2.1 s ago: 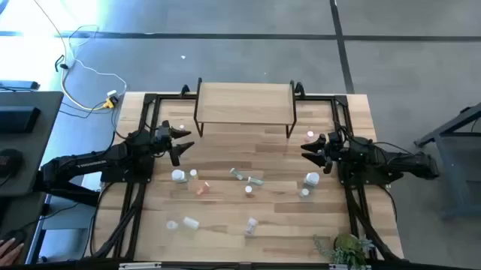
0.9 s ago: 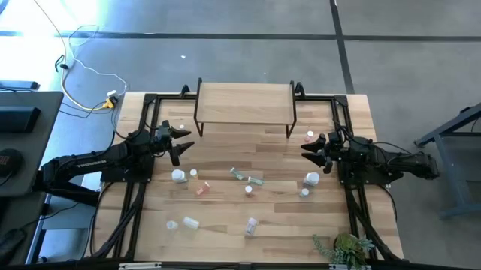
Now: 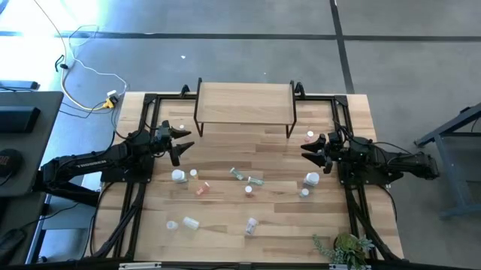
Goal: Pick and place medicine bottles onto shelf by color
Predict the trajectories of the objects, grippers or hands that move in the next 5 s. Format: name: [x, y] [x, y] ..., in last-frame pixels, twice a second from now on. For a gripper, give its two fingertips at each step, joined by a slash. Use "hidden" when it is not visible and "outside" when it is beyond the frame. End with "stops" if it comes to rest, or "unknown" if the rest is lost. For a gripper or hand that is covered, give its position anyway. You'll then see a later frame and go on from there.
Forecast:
robot's left gripper: [192, 134]/[195, 143] [192, 134]/[195, 143] [192, 135]/[195, 141] [191, 132]/[193, 136] [181, 118]/[184, 125] [166, 115]/[175, 119] [168, 123]/[178, 126] [172, 123]/[180, 130] [178, 124]/[181, 133] [177, 122]/[179, 132] [182, 122]/[185, 131]

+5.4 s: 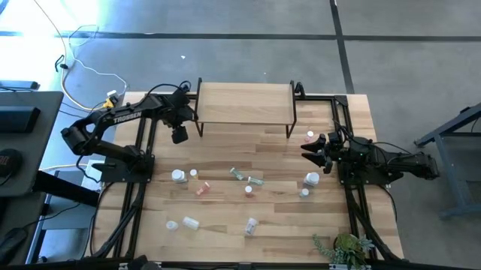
robot's left gripper: [181, 123]/[184, 131] [183, 127]/[184, 131] [182, 127]/[183, 130] [175, 120]/[177, 123] [174, 87]/[177, 90] [184, 67]/[187, 70] [204, 81]/[207, 84] [210, 86]/[212, 89] [213, 86]/[215, 89] stops

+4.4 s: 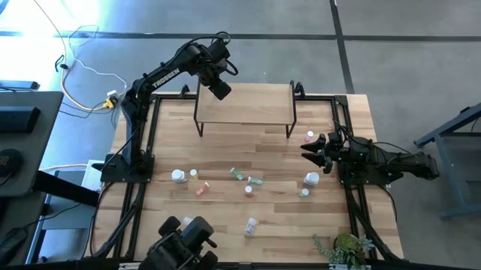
robot's left gripper: [214, 87]/[216, 89] [213, 86]/[217, 90] [214, 83]/[219, 88] [210, 76]/[216, 82] [212, 87]/[217, 94] [223, 117]/[225, 123] [227, 134]/[230, 141] [232, 133]/[234, 140] stops
robot's right gripper: [301, 154]/[300, 147] [301, 154]/[300, 147] [301, 154]/[300, 147] [301, 154]/[300, 147] [301, 154]/[300, 147] [301, 153]/[300, 147] [303, 148]/[301, 145] [312, 143]/[308, 140] [312, 153]/[315, 151] [313, 168]/[321, 166] [312, 177]/[321, 174]

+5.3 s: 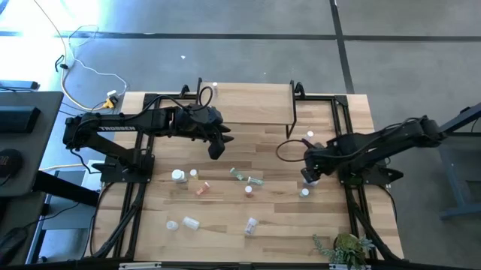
large white bottle: [311, 180] [311, 180] hidden hidden [284, 131] [281, 103] hidden [285, 105] stops
robot's left gripper: [231, 131]/[233, 138] [230, 131]/[233, 139] [230, 132]/[232, 139] [228, 125]/[232, 132] [228, 123]/[231, 130] [228, 123]/[231, 130] [228, 123]/[231, 130] [229, 128]/[232, 135] [225, 133]/[228, 139] [212, 140]/[216, 149] [198, 150]/[203, 158]
robot's right gripper: [310, 177]/[320, 173] [309, 181]/[319, 176] [311, 181]/[318, 178] [297, 167]/[303, 163] [287, 129]/[292, 124] [286, 105]/[291, 100] [286, 104]/[291, 99] [284, 106]/[288, 102] [283, 107]/[290, 99] [281, 95]/[289, 87] [285, 79]/[294, 71]

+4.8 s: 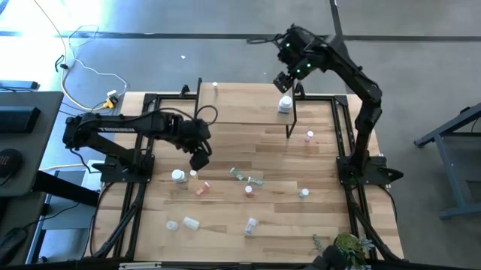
robot's left gripper: [202, 146]/[206, 156] [194, 155]/[200, 163] [190, 163]/[198, 169] [189, 167]/[197, 173] [191, 170]/[199, 176] [193, 172]/[197, 175] [193, 169]/[196, 173] [197, 142]/[200, 146] [193, 96]/[197, 100] [196, 87]/[200, 90] [206, 97]/[210, 101]

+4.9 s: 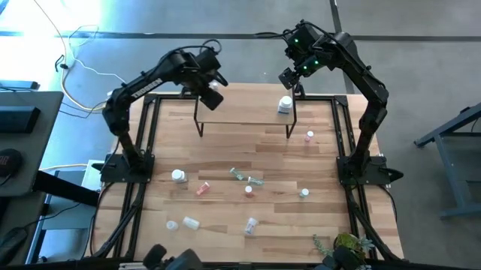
robot's left gripper: [205, 96]/[209, 100] [210, 102]/[214, 106] [210, 102]/[214, 106] [210, 102]/[214, 106] [209, 102]/[215, 108] [206, 99]/[211, 106] [203, 104]/[208, 112] [203, 125]/[208, 132] [198, 140]/[203, 147] [192, 149]/[196, 156] [192, 152]/[196, 159]
robot's right gripper: [286, 79]/[296, 71] [286, 79]/[296, 71] [286, 79]/[296, 71] [286, 79]/[296, 72] [287, 79]/[296, 72] [287, 81]/[296, 74] [275, 105]/[280, 96] [266, 138]/[266, 127] [255, 160]/[254, 147] [250, 185]/[249, 172] [250, 194]/[250, 182]

